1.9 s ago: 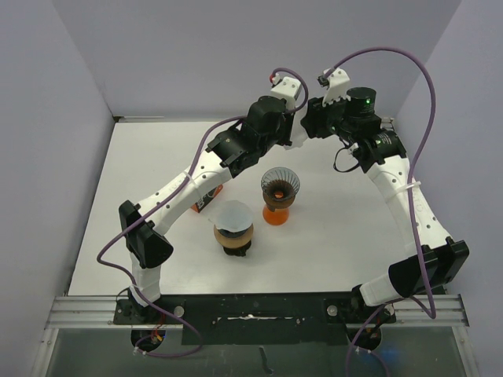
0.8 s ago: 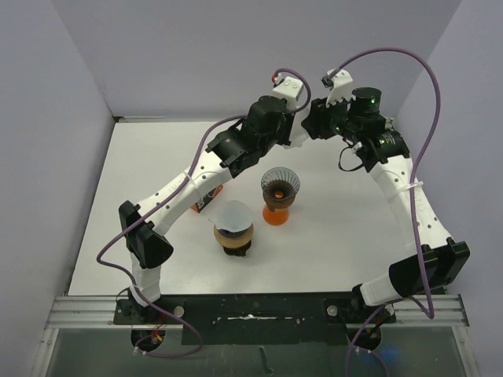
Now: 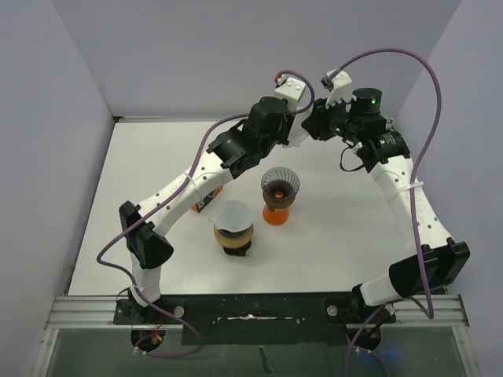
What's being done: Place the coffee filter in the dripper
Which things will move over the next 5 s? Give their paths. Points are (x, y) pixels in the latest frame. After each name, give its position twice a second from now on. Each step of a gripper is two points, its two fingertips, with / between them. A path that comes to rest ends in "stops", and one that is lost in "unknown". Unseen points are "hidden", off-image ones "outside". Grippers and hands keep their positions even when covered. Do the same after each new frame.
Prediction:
white paper coffee filter: (296, 131) (295, 131) (287, 134) (270, 146) (272, 166) (277, 176) stops
robot's left gripper: (284, 121)/(284, 121) (283, 119)/(283, 119) (280, 125)/(280, 125) (265, 141)/(265, 141) (266, 169)/(266, 169) (275, 175)/(275, 175) (273, 172)/(276, 179) (260, 171)/(267, 181) stops
robot's right gripper: (304, 123)/(307, 122) (303, 125)/(308, 123) (293, 137)/(309, 124) (319, 158)/(334, 138) (326, 171)/(341, 156) (330, 170)/(345, 157) (330, 173)/(345, 162) (310, 174)/(323, 163) (299, 173)/(311, 163) (296, 173)/(308, 164) (295, 174)/(306, 165)

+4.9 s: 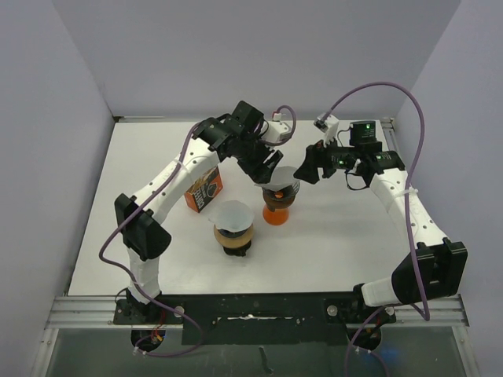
robot's right gripper: (295, 174)/(306, 165) (294, 176)/(306, 168) (293, 177)/(304, 169) (293, 178)/(304, 170) stops

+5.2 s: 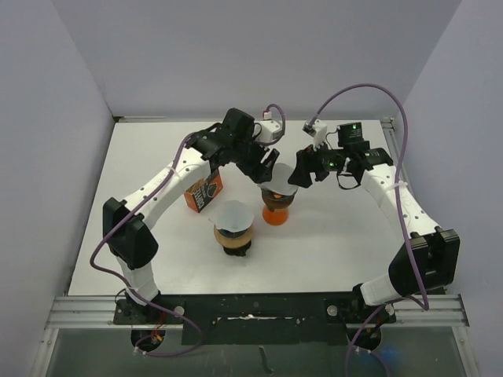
robot's left gripper: (258, 166)/(269, 177) (256, 160)/(267, 172) (242, 146)/(254, 157) (220, 130)/(234, 140) (206, 126)/(222, 135) (200, 128)/(216, 137) (193, 132)/(210, 139) (192, 135)/(209, 143) (190, 140)/(207, 147) stops
robot's right gripper: (290, 180)/(302, 171) (291, 175)/(303, 163) (300, 169)/(313, 155) (310, 163)/(324, 148) (321, 158)/(338, 144) (323, 164)/(339, 150) (329, 170)/(345, 155) (336, 169)/(353, 155) (342, 170)/(359, 157) (346, 172)/(365, 160) (356, 177)/(376, 165)

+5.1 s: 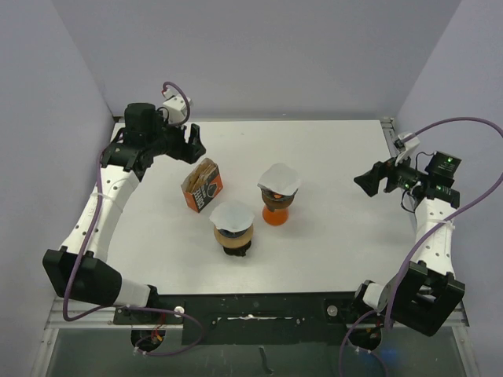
robot's left gripper: (186, 141)/(204, 149) (188, 148)/(205, 156) (196, 157)/(211, 165) (198, 161)/(206, 166) (198, 161)/(206, 166) (197, 161)/(205, 166) (178, 152)/(191, 157) (148, 142)/(176, 144) (144, 145)/(172, 148) (145, 152)/(173, 155) (143, 149)/(171, 154)
robot's right gripper: (355, 177)/(375, 166) (358, 182)/(378, 170) (357, 181)/(377, 169) (352, 180)/(371, 167) (351, 181)/(370, 167) (347, 182)/(365, 169) (345, 177)/(367, 165) (370, 159)/(399, 157) (374, 159)/(404, 157) (378, 165)/(410, 162) (379, 165)/(411, 162)

